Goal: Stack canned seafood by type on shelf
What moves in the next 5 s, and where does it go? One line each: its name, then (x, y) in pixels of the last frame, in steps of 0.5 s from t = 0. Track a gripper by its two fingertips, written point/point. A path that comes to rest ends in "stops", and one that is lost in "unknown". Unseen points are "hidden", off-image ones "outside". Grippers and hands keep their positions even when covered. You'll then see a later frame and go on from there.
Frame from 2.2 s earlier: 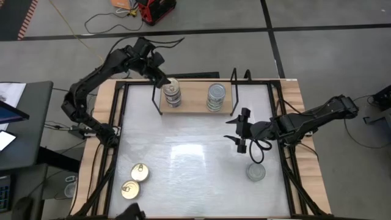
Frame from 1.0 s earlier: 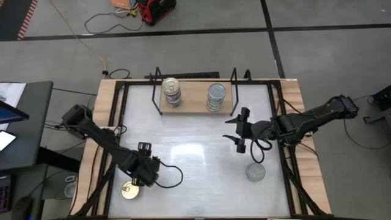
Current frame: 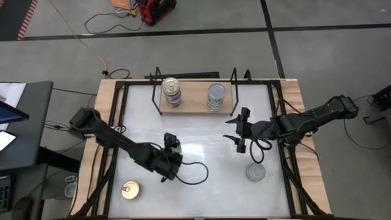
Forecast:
gold pull-tab can: (173, 150) (173, 149) (173, 149) (173, 142) (173, 122) (173, 96) (173, 86) (172, 85) (171, 82) stops
robot's left gripper: (180, 143)/(179, 152) (177, 136)/(179, 147) (172, 140)/(173, 152) (171, 144)/(171, 151) (174, 100)/(176, 108) (174, 81)/(177, 87) (167, 79)/(170, 82) (167, 81)/(170, 84) (166, 79)/(169, 81) (169, 81)/(172, 83) (166, 82)/(170, 84)

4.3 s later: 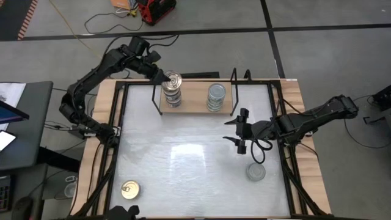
robot's left gripper: (167, 78)/(170, 80) (168, 81)/(171, 83) (166, 83)/(170, 85) (166, 86)/(170, 88) (164, 92)/(168, 94) (163, 87)/(166, 91) (158, 88)/(161, 93) (154, 110)/(155, 122) (149, 156)/(149, 169) (143, 174)/(142, 187) (134, 178)/(135, 187)

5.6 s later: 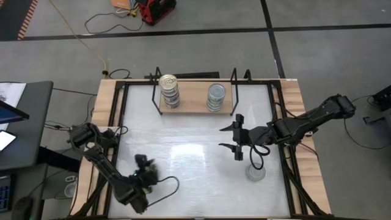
gold pull-tab can: (150, 172) (166, 161) (168, 160) (174, 150) (177, 146) (180, 142) (180, 142) (180, 142) (180, 142) (179, 141) (181, 144)
robot's left gripper: (152, 161)/(153, 169) (164, 147)/(167, 155) (163, 164)/(163, 173) (169, 146)/(170, 153) (178, 148)/(179, 155) (176, 153)/(175, 159) (178, 153)/(178, 160) (178, 151)/(177, 158) (179, 147)/(177, 154) (177, 147)/(177, 147) (177, 153)/(177, 153)

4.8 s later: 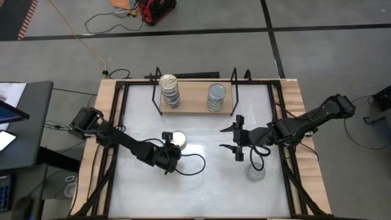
gold pull-tab can: (178, 140) (186, 150) (187, 148) (187, 147) (188, 145) (188, 144) (188, 144) (188, 144) (188, 144) (187, 143) (184, 142)
robot's left gripper: (177, 149)/(177, 149) (179, 154)/(179, 154) (183, 164)/(184, 168) (178, 160)/(182, 170) (182, 153)/(181, 164) (188, 146)/(187, 157) (186, 139)/(192, 149) (187, 138)/(195, 145) (183, 138)/(195, 145) (179, 138)/(190, 146) (179, 138)/(185, 145)
robot's right gripper: (219, 144)/(220, 131) (219, 144)/(220, 131) (219, 144)/(220, 131) (220, 144)/(221, 131) (220, 144)/(221, 131) (229, 142)/(231, 129) stops

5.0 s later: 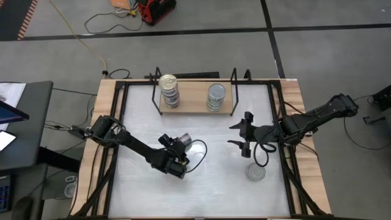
gold pull-tab can: (184, 142) (176, 122) (169, 101) (164, 84) (167, 78) stops
robot's left gripper: (179, 138)/(185, 145) (179, 136)/(182, 142) (167, 103)/(170, 109) (162, 81)/(164, 89) (162, 71)/(162, 78) (166, 73)/(165, 81) (166, 71)/(165, 78) (166, 70)/(165, 78) (169, 72)/(167, 84) (168, 75)/(165, 87) (168, 76)/(165, 87)

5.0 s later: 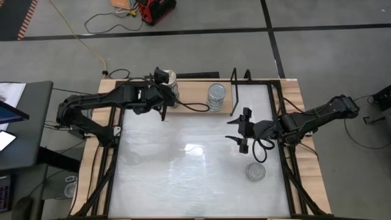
silver can: (255, 172) (255, 172) (255, 172) (242, 167) (229, 162) (217, 158) (205, 155) (200, 152) (203, 149) (204, 151) (204, 156)
robot's left gripper: (168, 76)/(165, 87) (177, 98)/(176, 112) (183, 140)/(183, 152) (183, 145)/(183, 156) (185, 149)/(185, 160) (183, 143)/(185, 154) (178, 145)/(180, 155) (176, 147)/(178, 158) stops
robot's right gripper: (225, 136)/(227, 123) (228, 139)/(230, 126) (247, 155)/(250, 144) (256, 167)/(259, 156) (245, 163)/(247, 152) (227, 152)/(230, 141) (204, 162)/(203, 151) (204, 158)/(203, 153) (206, 155)/(206, 154) (207, 159)/(207, 158) (208, 162)/(208, 161)

